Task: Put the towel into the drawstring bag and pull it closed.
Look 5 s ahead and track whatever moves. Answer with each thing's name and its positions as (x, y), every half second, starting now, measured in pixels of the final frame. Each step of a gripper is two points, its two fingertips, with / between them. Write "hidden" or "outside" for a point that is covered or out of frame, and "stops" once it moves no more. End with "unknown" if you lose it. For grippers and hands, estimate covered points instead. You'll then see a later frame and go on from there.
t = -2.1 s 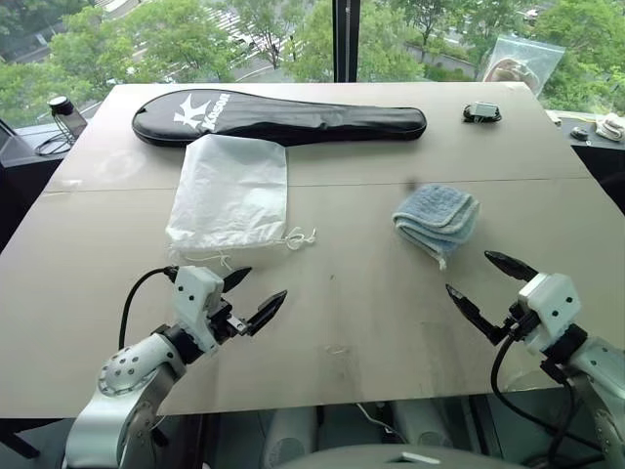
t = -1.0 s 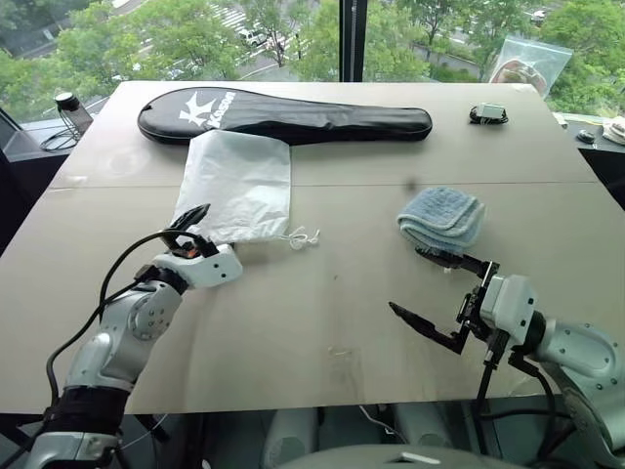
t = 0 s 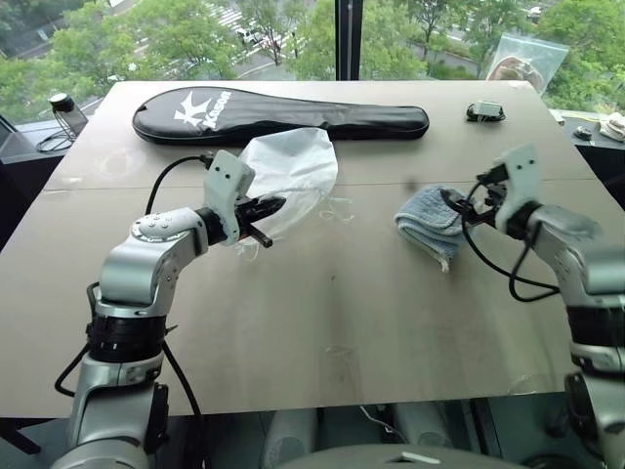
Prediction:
white drawstring bag: (283, 181) (291, 176) (312, 174) (317, 180) (312, 186) (310, 191) (320, 191) (329, 191) (336, 193) (335, 190) (328, 153)
folded blue towel: (439, 221) (439, 227) (425, 269) (363, 256) (352, 250) (345, 249) (353, 262) (360, 269) (366, 274) (359, 265) (350, 228)
left gripper: (283, 197)/(286, 200) (289, 184)/(291, 187) (318, 178)/(320, 181) (341, 196)/(343, 199) (353, 221)/(355, 224) (361, 240)/(362, 243) (350, 237)/(351, 240) (351, 242)/(352, 244) (353, 241)/(354, 244) (358, 242)/(359, 244) (353, 237)/(354, 240)
right gripper: (440, 191)/(469, 193) (430, 226)/(439, 220) (413, 257)/(420, 253) (356, 247)/(361, 243) (348, 243)/(352, 239) (344, 245)/(347, 241) (353, 267)/(358, 263) (366, 278)/(371, 274) (374, 280)/(379, 276) (364, 274)/(369, 270) (354, 238)/(358, 235)

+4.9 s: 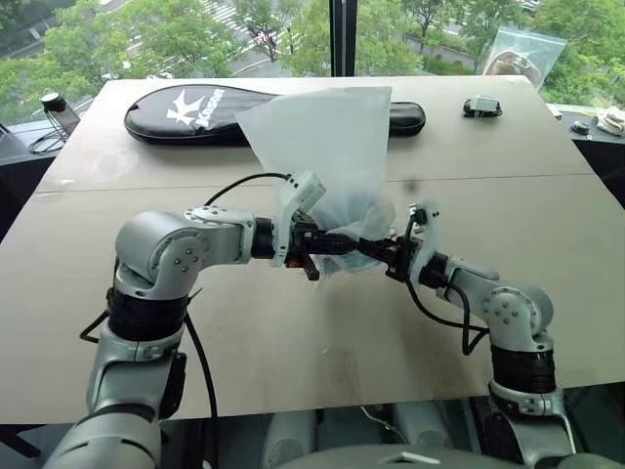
white drawstring bag: (325, 158) (337, 134) (344, 125) (347, 136) (332, 124) (339, 133) (349, 153) (349, 182) (344, 202) stops
folded blue towel: (349, 232) (357, 212) (363, 212) (359, 208) (359, 180) (362, 176) (365, 177) (355, 194) (348, 208) stops
left gripper: (358, 242)/(359, 245) (333, 218)/(334, 221) (350, 198)/(351, 201) (355, 207)/(355, 210) (395, 217)/(396, 220) (404, 218)/(405, 221) (412, 222)/(413, 224) (380, 213)/(381, 216) (352, 201)/(353, 203) stops
right gripper: (351, 243)/(355, 240) (366, 217)/(370, 215) (364, 220)/(368, 217) (353, 216)/(357, 214) (357, 192)/(361, 190) (363, 188)/(367, 184) (369, 188)/(374, 183) (374, 216)/(390, 200) (395, 240)/(421, 216) (402, 230)/(428, 209) (404, 219)/(430, 205)

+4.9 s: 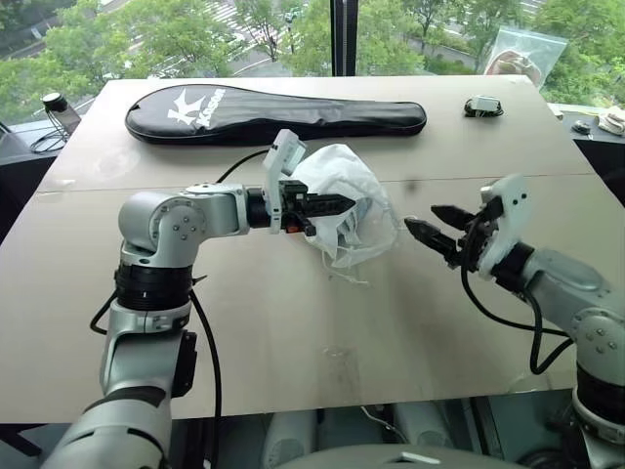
white drawstring bag: (344, 204) (343, 202) (343, 199) (343, 199) (340, 201) (335, 203) (337, 203) (336, 203) (340, 175) (349, 128) (340, 106)
folded blue towel: (348, 209) (348, 208) (348, 206) (348, 206) (345, 207) (340, 207) (341, 206) (340, 206) (345, 191) (356, 166) (338, 140)
left gripper: (355, 201)/(355, 204) (355, 197)/(355, 199) (355, 192)/(355, 194) (356, 194)/(357, 196) (343, 195)/(346, 200) (322, 196)/(328, 206) (322, 252)/(330, 267) (342, 277)/(349, 295) (302, 226)/(306, 233) (214, 123)/(218, 126) (172, 86)/(176, 87)
right gripper: (404, 219)/(431, 207) (402, 218)/(427, 194) (399, 217)/(423, 182) (393, 201)/(416, 177) (411, 178)/(418, 169) (427, 160)/(430, 156) (425, 143)/(429, 139) (425, 138)/(429, 135) outside outside outside

